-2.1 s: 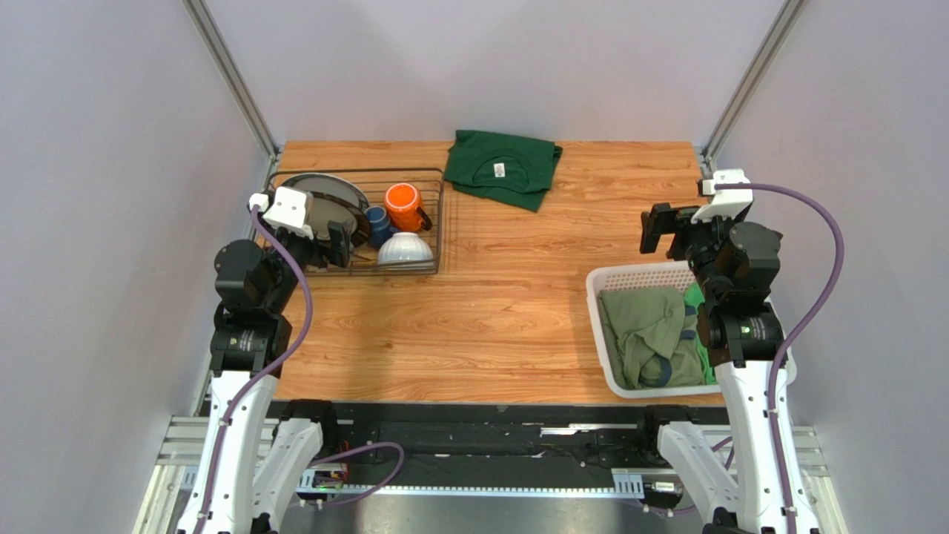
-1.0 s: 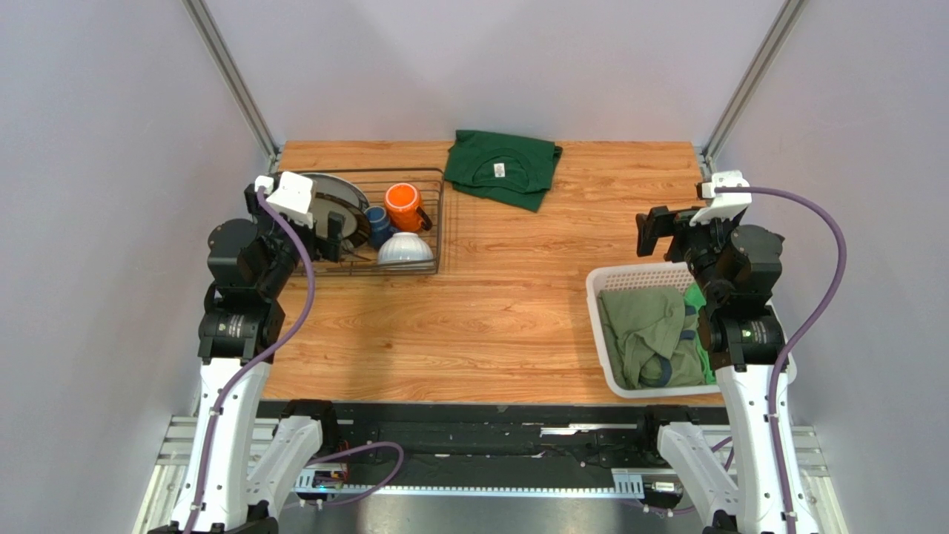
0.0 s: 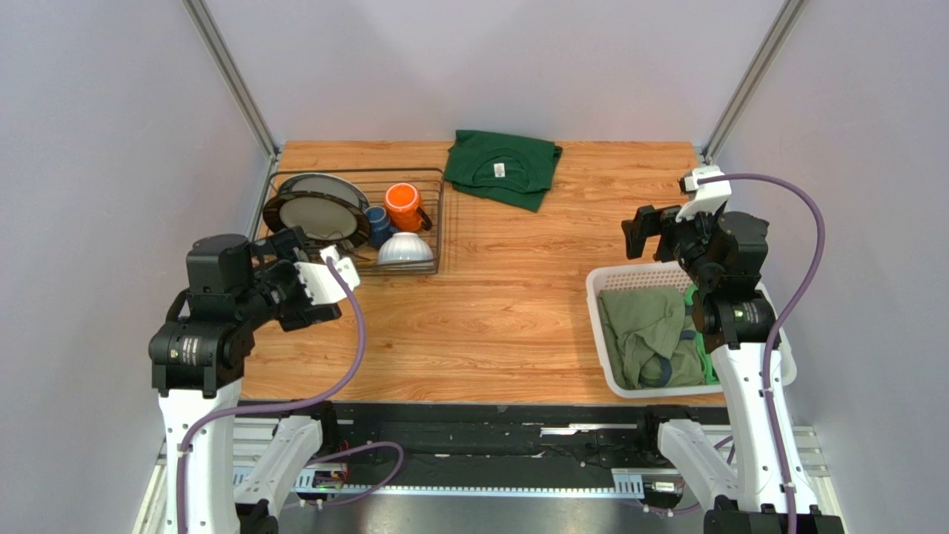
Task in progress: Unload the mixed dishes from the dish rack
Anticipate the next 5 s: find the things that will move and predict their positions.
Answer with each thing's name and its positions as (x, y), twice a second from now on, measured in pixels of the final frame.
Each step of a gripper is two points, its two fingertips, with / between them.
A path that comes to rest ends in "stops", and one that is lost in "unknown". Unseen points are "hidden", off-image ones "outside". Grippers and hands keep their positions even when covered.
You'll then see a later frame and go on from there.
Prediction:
square floral plate: (320, 251) (320, 251) (320, 251) (320, 251) (320, 251) (320, 251) (320, 250) (318, 246) (316, 241) (322, 238) (367, 247)
robot's left gripper: (294, 242)/(317, 290) (309, 242)/(313, 289) (315, 230)/(318, 274) (315, 226)/(318, 265) (315, 242)/(317, 258) (315, 244)/(316, 251) (317, 244)/(318, 250) (314, 240)/(314, 246) (305, 233)/(305, 240) (302, 223)/(304, 229) (343, 227)/(347, 232)

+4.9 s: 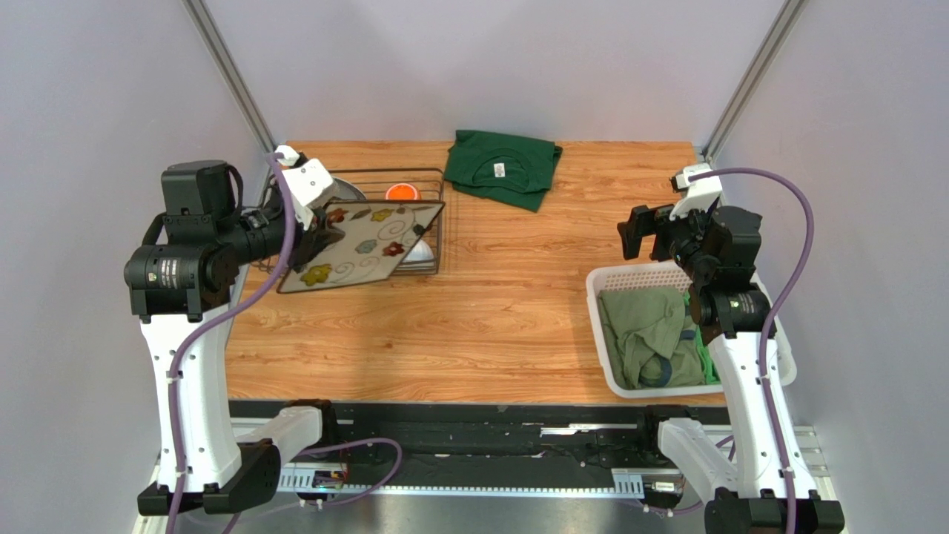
square floral plate: (360, 245) (417, 262) (468, 287) (493, 291) (508, 305) (516, 314) (522, 317) (524, 320) (523, 323) (527, 333) (530, 340)
robot's left gripper: (339, 226)/(343, 231) (390, 241)/(393, 244) (444, 270)/(446, 271) (471, 275)/(474, 276) (487, 291)/(489, 291) (495, 302)/(498, 301) (500, 305)/(503, 304) (504, 306)/(506, 305) (500, 310)/(502, 308) (506, 320)/(509, 319) (510, 326)/(513, 325)

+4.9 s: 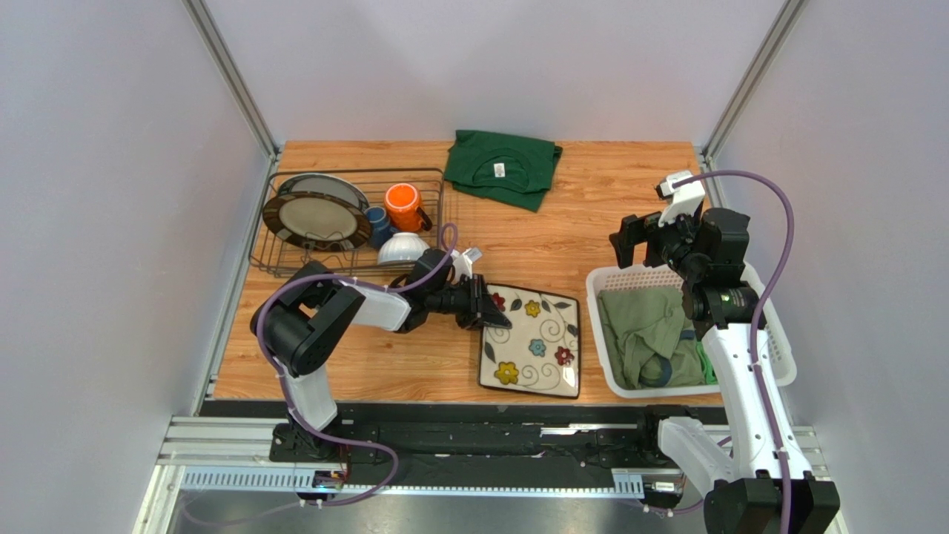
robot's left gripper: (510, 327)/(512, 325) (514, 325)/(517, 324) (511, 327)/(519, 324) (495, 326)/(507, 324) (484, 318)/(498, 319) (474, 275)/(490, 281) (420, 230)/(440, 252) (333, 182)/(343, 213) (324, 187)/(323, 215) (324, 186)/(321, 209) (320, 189)/(318, 204)

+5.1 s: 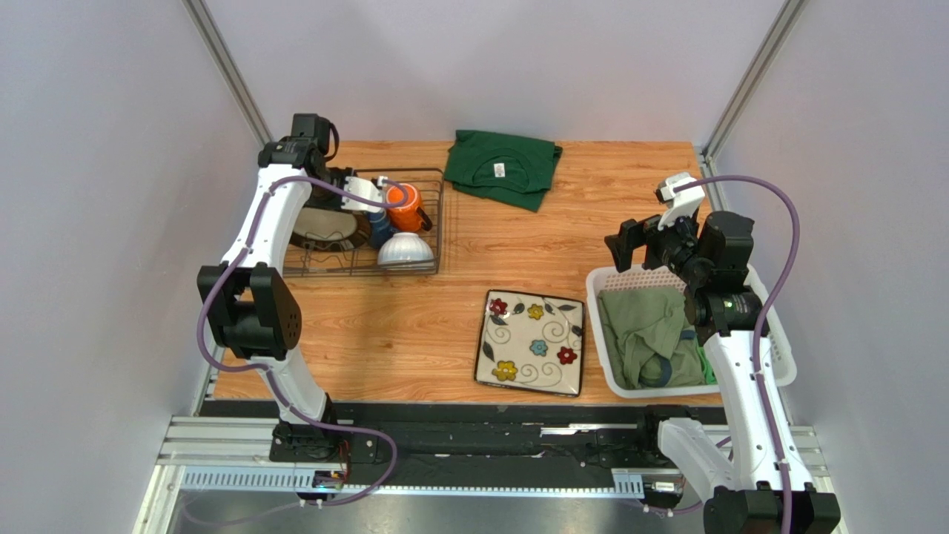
round plate with dark striped rim: (319, 224) (319, 224) (319, 224) (317, 222) (316, 216) (317, 209) (330, 212) (395, 228) (451, 233) (497, 265) (509, 283)
robot's left gripper: (320, 191)/(318, 204) (317, 199)/(316, 205) (316, 201)/(315, 206) (314, 199)/(314, 203) (310, 192)/(309, 197) (298, 183)/(297, 188) (304, 186)/(305, 192) (363, 217)/(366, 221) (419, 227)/(421, 227) (462, 254)/(464, 254) (479, 273)/(481, 273)

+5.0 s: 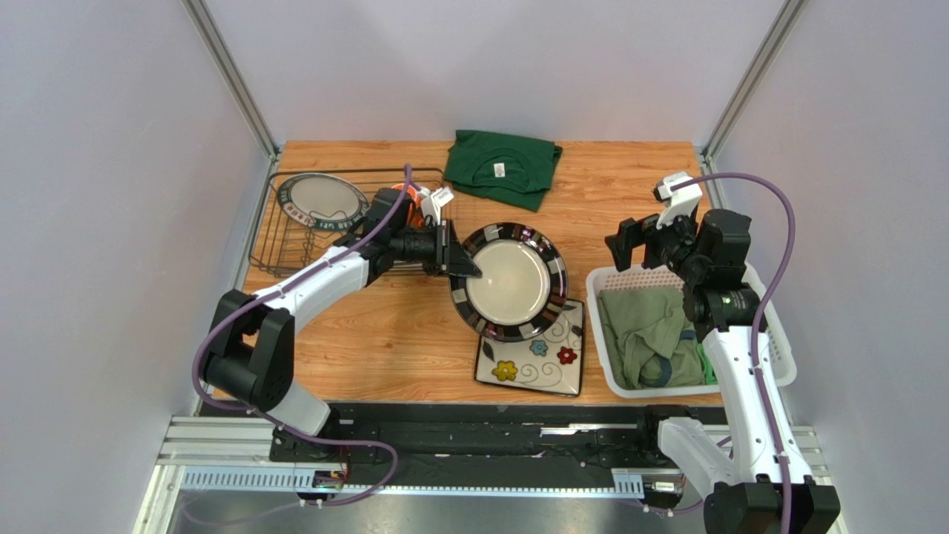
round plate with dark striped rim: (509, 282) (510, 298) (520, 319) (528, 326) (532, 332) stops
robot's left gripper: (479, 273)/(481, 273) (484, 289)/(486, 289) (495, 306)/(498, 307) (506, 312)/(508, 312) (509, 317)/(512, 317) (509, 318)/(512, 319) (507, 317)/(513, 319) (501, 315)/(513, 319) (500, 314)/(513, 321) stops

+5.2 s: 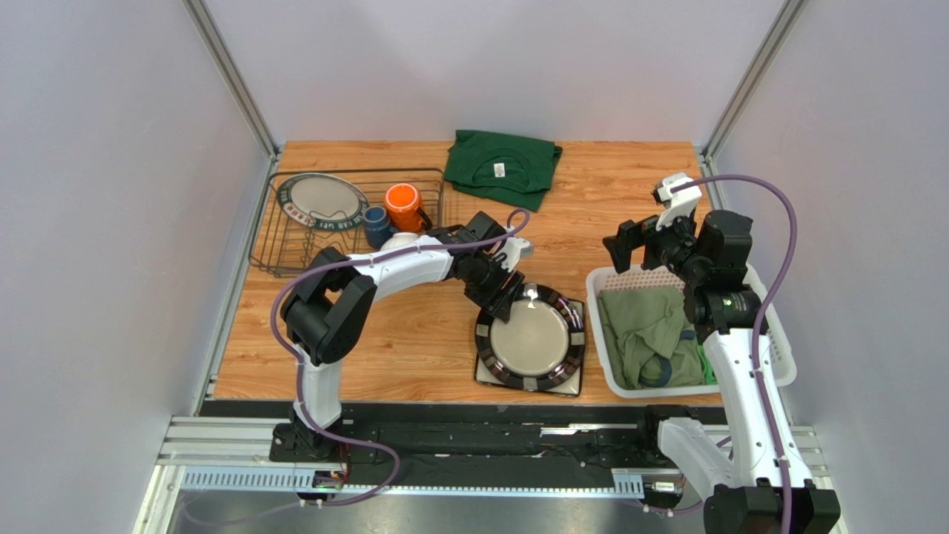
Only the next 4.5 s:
robot's left gripper: (494, 311)/(509, 322) (493, 306)/(508, 319) (487, 289)/(503, 304) (468, 246)/(489, 276) (396, 200)/(419, 241) (342, 177)/(360, 219) (337, 164)/(346, 206) (327, 148)/(329, 189) (329, 158)/(328, 193) (325, 169)/(324, 184)

